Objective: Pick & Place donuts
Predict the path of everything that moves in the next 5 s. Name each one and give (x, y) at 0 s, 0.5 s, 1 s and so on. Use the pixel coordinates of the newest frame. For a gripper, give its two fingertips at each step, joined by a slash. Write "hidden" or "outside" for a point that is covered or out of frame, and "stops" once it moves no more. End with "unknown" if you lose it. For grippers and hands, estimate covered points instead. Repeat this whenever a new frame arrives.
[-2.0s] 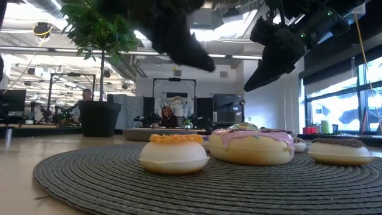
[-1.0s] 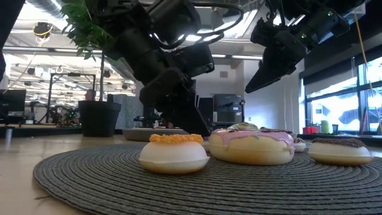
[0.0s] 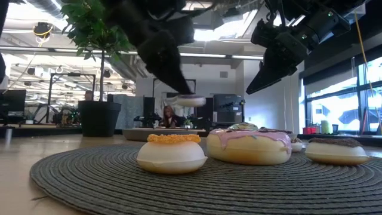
small purple-frosted donut: (191, 100) (161, 121) (160, 124) (158, 126) (158, 127) hidden hidden hidden hidden hidden hidden
robot's left gripper: (189, 96)/(189, 96) (159, 117)/(159, 117) (155, 124)/(155, 124) (156, 123)/(157, 123) (155, 123)/(157, 123) (189, 91)/(191, 89) (195, 53)/(193, 47) (184, 15)/(176, 2) (182, 66)/(167, 49) (180, 133)/(170, 125) (177, 146)/(171, 144)
robot's right gripper: (248, 90)/(247, 92) (248, 91)/(248, 93) (249, 92)/(248, 93) (249, 92)/(248, 93) (249, 93)/(249, 94) (251, 95)/(251, 96) (251, 94)/(250, 96) (249, 92)/(250, 95) (245, 88)/(246, 91) (241, 103)/(242, 105) (241, 102)/(242, 104)

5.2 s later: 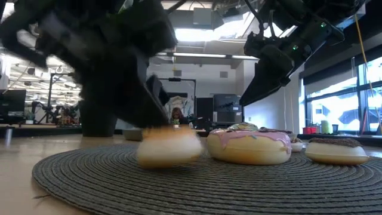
small orange-topped donut: (169, 147) (160, 119) (153, 117) (154, 125) (154, 129) (152, 132) stops
small chocolate sprinkle donut: (290, 145) (290, 145) (290, 145) (290, 145) (290, 145) (290, 145) (290, 145) (290, 145) (290, 145) (291, 145) (235, 103)
robot's left gripper: (175, 136)/(173, 135) (162, 89)/(162, 89) (150, 116)/(150, 116) (153, 126)/(153, 126) (152, 127)/(153, 127) (145, 131)/(148, 131) (149, 126)/(154, 126) (187, 91)/(189, 87) (192, 82)/(192, 77) (191, 82)/(192, 77) (191, 79)/(192, 74)
robot's right gripper: (241, 102)/(242, 104) (241, 102)/(242, 104) (241, 103)/(242, 104) (241, 103)/(242, 104) (241, 103)/(242, 104) (241, 102)/(241, 104) (240, 102)/(240, 103) (279, 117)/(272, 120) (277, 121)/(271, 122) (282, 144)/(277, 144) (235, 100)/(235, 101)

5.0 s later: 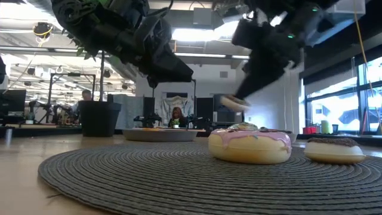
small chocolate sprinkle donut: (235, 103) (202, 118) (195, 131) (192, 136) stops
robot's left gripper: (191, 79)/(192, 74) (186, 67)/(186, 61) (182, 73)/(183, 68) (182, 73)/(183, 68) (176, 84)/(176, 80) (185, 79)/(185, 75) (192, 95)/(193, 89) (195, 92)/(196, 84) (189, 117)/(193, 115) (189, 127)/(193, 127) (189, 134)/(194, 134)
robot's right gripper: (235, 100)/(235, 101) (203, 115)/(203, 115) (192, 131)/(192, 130) (193, 130)/(193, 129) (233, 98)/(232, 98) (250, 68)/(249, 72) stops

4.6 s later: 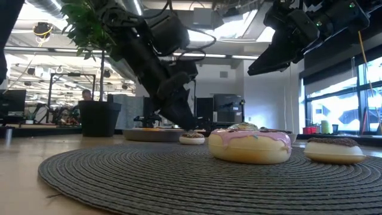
small chocolate sprinkle donut: (192, 139) (192, 139) (191, 139) (190, 139) (190, 108) (175, 122) (169, 127) hidden hidden hidden hidden
robot's left gripper: (189, 129)/(194, 129) (189, 134)/(193, 134) (190, 134)/(192, 134) (191, 134)/(191, 134) (188, 105)/(188, 105) (173, 121)/(173, 121) (168, 123)/(168, 123) (168, 122)/(169, 122) (169, 132)/(169, 132) (169, 132)/(170, 132) (170, 125)/(173, 125)

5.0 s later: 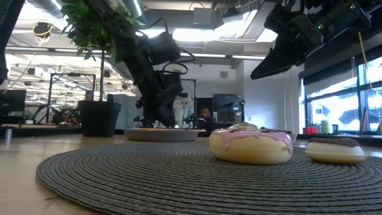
large pink-frosted donut: (251, 147) (251, 147) (251, 147) (251, 147) (250, 146) (248, 113) (251, 91) (255, 113) (255, 122) stops
robot's left gripper: (170, 125)/(173, 125) (179, 107)/(182, 105) (191, 89)/(191, 84) (188, 88)/(187, 83) (186, 90)/(184, 85) stops
robot's right gripper: (253, 74)/(252, 77) (256, 74)/(254, 77) (272, 95)/(262, 99) (250, 120)/(240, 122) (245, 139)/(236, 139) (241, 116)/(240, 117) (253, 82)/(253, 82) (255, 106)/(255, 106) (258, 125)/(258, 125) (258, 124)/(259, 123) (258, 122)/(259, 122)

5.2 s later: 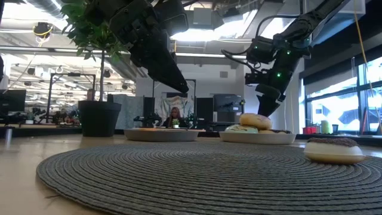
small chocolate crumb donut: (334, 151) (334, 151) (334, 151) (334, 151) (334, 151) (334, 151) (334, 151) (333, 150) (332, 149) (304, 129) (268, 103)
robot's left gripper: (186, 90)/(184, 86) (186, 90)/(184, 86) (191, 86)/(189, 81) (213, 60)/(212, 53) (275, 83)/(278, 79) (297, 112)/(304, 109) (312, 127)/(322, 124) (319, 136)/(331, 134) (312, 145)/(323, 142) (316, 141)/(316, 141) (248, 92)/(248, 91)
robot's right gripper: (257, 122)/(259, 122) (254, 118)/(257, 118) (253, 99)/(256, 100) (261, 52)/(261, 57) (263, 46)/(263, 50) (264, 48)/(264, 51) (265, 50)/(265, 54) (267, 54)/(267, 57) (269, 56)/(269, 59) stops

